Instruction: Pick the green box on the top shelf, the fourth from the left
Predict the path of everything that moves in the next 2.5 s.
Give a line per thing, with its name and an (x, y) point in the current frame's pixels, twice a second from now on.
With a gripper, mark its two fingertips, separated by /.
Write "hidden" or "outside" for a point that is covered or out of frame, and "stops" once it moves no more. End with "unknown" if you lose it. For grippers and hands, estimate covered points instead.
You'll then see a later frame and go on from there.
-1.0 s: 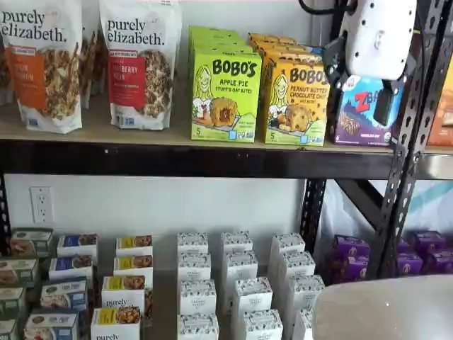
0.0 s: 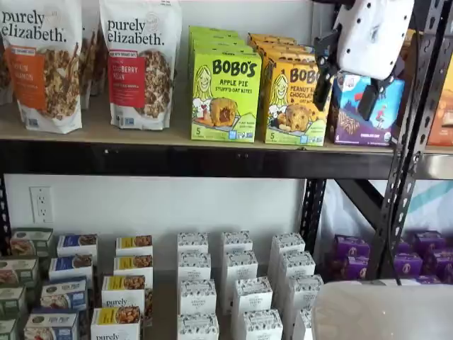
white gripper with black fingers: (321, 110)/(366, 120) (301, 101)/(347, 112) (280, 90)/(326, 99) (259, 66)/(304, 75) (247, 57)/(290, 68) (235, 48)/(276, 60)

